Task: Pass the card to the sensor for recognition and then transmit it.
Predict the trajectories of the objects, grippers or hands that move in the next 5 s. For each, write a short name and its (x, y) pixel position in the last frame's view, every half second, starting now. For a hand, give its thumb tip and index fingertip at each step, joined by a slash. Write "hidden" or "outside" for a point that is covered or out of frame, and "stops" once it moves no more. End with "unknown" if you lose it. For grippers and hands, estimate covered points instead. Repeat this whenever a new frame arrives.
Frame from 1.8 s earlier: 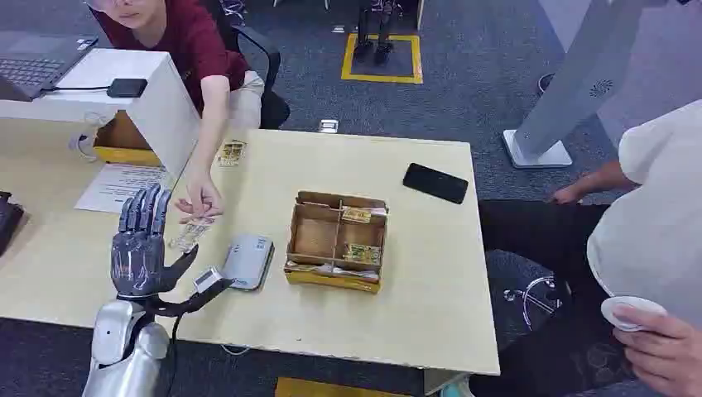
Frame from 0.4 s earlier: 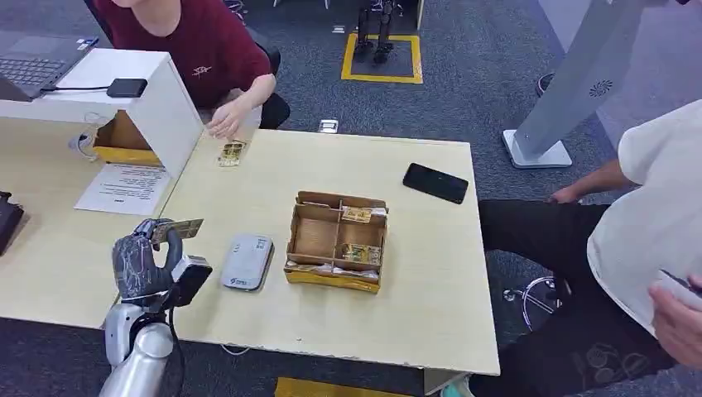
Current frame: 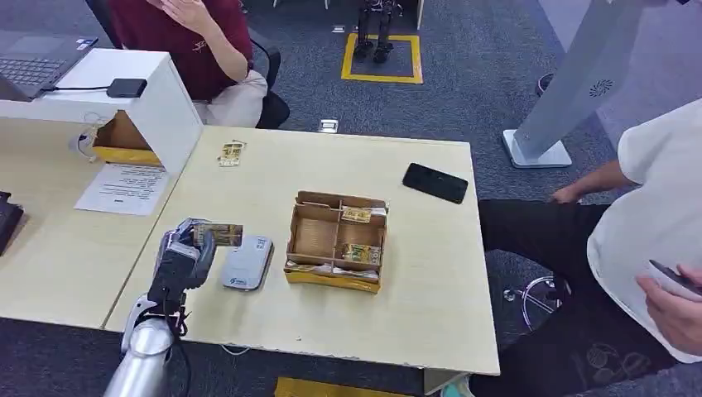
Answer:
gold printed card: (217, 235) (241, 243) (241, 243) (238, 247) (233, 251) (235, 254) (233, 256) (230, 258) (225, 261) (219, 264) (224, 258)
white computer mouse: (676, 282) (639, 291) (626, 303) (612, 317) (610, 317) (600, 320) (597, 325) (594, 330) (593, 334) (591, 338) (631, 312)
left robot hand: (206, 234)/(202, 223) (231, 240)/(227, 229) (234, 242)/(229, 229) (228, 246)/(222, 232) (223, 249)/(216, 237) (224, 252)/(217, 241) (224, 255)/(218, 244) (223, 257)/(218, 246) (221, 260)/(218, 250) (218, 263)/(218, 253) (218, 258)/(214, 246)
right-side hand of person in red: (167, 10)/(160, 1) (179, 1)/(168, 5) (195, 1)/(183, 0) outside (223, 41)/(212, 43) (216, 103)/(205, 105) (219, 104)/(206, 103) (218, 105)/(206, 102) (208, 106)/(198, 105) (197, 107)/(191, 107) (199, 108)/(192, 107)
right-side hand of person in white: (679, 267)/(637, 280) (639, 275)/(605, 290) (625, 286)/(593, 303) (610, 299)/(581, 319) (607, 300)/(578, 319) (597, 304)/(570, 322) (592, 308)/(569, 328) (589, 312)/(567, 333) (586, 316)/(565, 338) (584, 320)/(564, 342) (632, 296)/(599, 312)

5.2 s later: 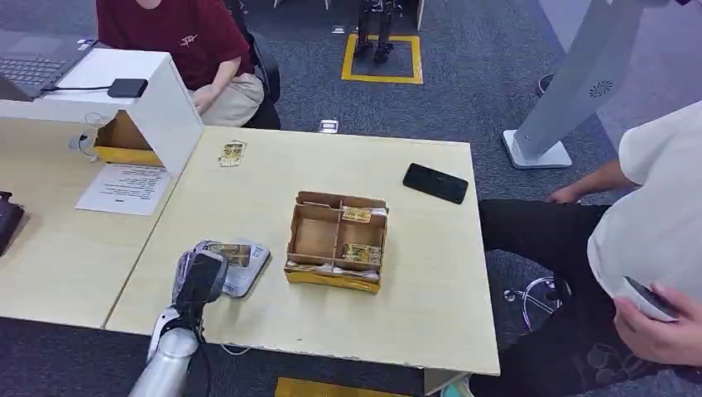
gold printed card: (227, 253) (192, 204) (189, 169) (192, 160) (197, 157) (202, 154) (230, 155) (223, 159) (220, 158) stops
white computer mouse: (649, 302) (609, 259) (579, 231) (575, 232) (577, 240) (580, 247) (634, 254) hidden (656, 243) (646, 239) (635, 235)
left robot hand: (217, 254)/(212, 242) (183, 207)/(170, 198) (182, 172)/(174, 161) (185, 163)/(176, 150) (189, 162)/(178, 146) (193, 160)/(181, 142) (218, 179)/(153, 137) (269, 237)/(227, 170) (316, 316)/(308, 238) (309, 309)/(309, 245) (301, 303)/(310, 251)
right-side hand of person in red: (201, 109)/(193, 107) (228, 83)/(226, 95) (193, 112)/(201, 129) (195, 125)/(202, 142) (206, 134)/(208, 150) (216, 144)/(215, 159) (226, 151)/(231, 159) (219, 157)/(226, 166) stops
right-side hand of person in white: (654, 285)/(615, 299) (610, 241)/(581, 256) (595, 229)/(556, 226) (588, 228)/(551, 228) (582, 229)/(551, 237) (576, 230)/(551, 246) (639, 238)/(605, 247) outside (660, 231)/(629, 226) (651, 230)/(619, 224) (641, 228)/(610, 223)

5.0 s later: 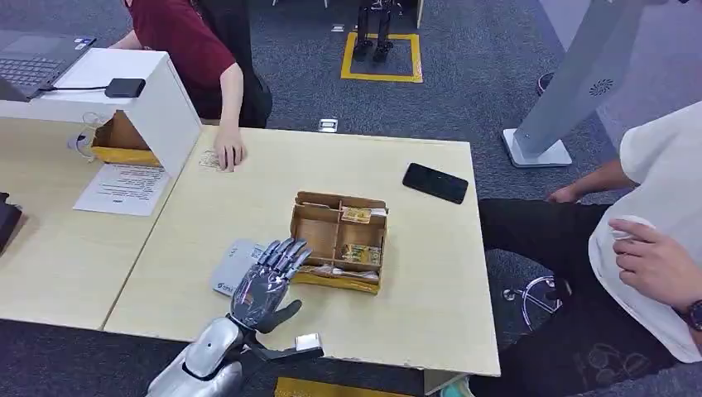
gold printed card: (310, 268) (310, 268) (310, 268) (310, 268) (310, 268) (310, 268) (306, 267) (299, 267) (295, 267) (294, 267) (289, 251)
white computer mouse: (635, 235) (630, 236) (621, 242) (619, 244) (616, 245) (616, 246) (617, 247) (618, 245) (623, 241) (661, 225) (665, 218)
left robot hand: (301, 303)/(310, 251) (310, 302)/(316, 246) (314, 300)/(319, 243) (311, 297)/(315, 240) (309, 294)/(311, 237) (307, 292)/(308, 234) (303, 282)/(305, 244) (300, 270)/(304, 261) (300, 271)/(304, 261) (301, 270)/(303, 260) (291, 250)/(295, 242)
right-side hand of person in white: (641, 228)/(610, 223) (636, 229)/(605, 225) (625, 236)/(592, 229) (623, 238)/(590, 233) (621, 240)/(588, 237) (621, 242)/(588, 240) (621, 242)/(590, 240) (623, 241)/(591, 237) (628, 237)/(597, 233) (666, 223)/(632, 220) (669, 218)/(636, 214)

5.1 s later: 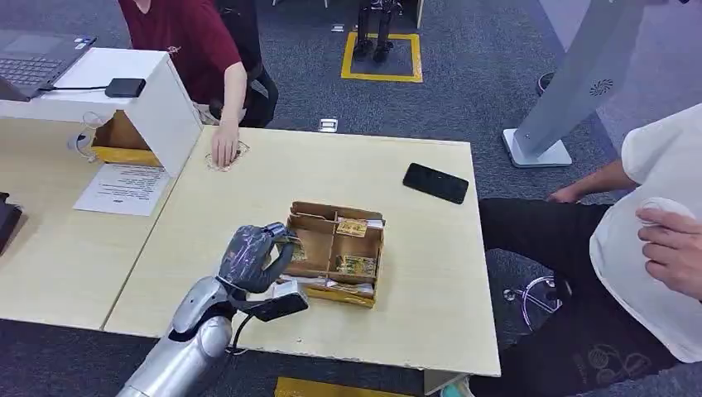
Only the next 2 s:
gold printed card: (288, 248) (270, 211) (241, 167) (238, 172) (241, 179)
white computer mouse: (666, 217) (619, 214) (604, 226) (602, 231) (603, 242)
left robot hand: (290, 246)/(294, 238) (271, 214)/(275, 201) (241, 165)/(245, 154) (240, 171)/(246, 161) (247, 183)/(244, 154)
right-side hand of person in red: (213, 157)/(220, 167) (236, 155)/(255, 164) (228, 155)/(254, 168) (236, 167)/(253, 183) (234, 172)/(260, 188)
right-side hand of person in white: (670, 217)/(637, 213) (629, 214)/(593, 215) (615, 225)/(579, 227) (611, 229)/(575, 231) (614, 238)/(577, 237)

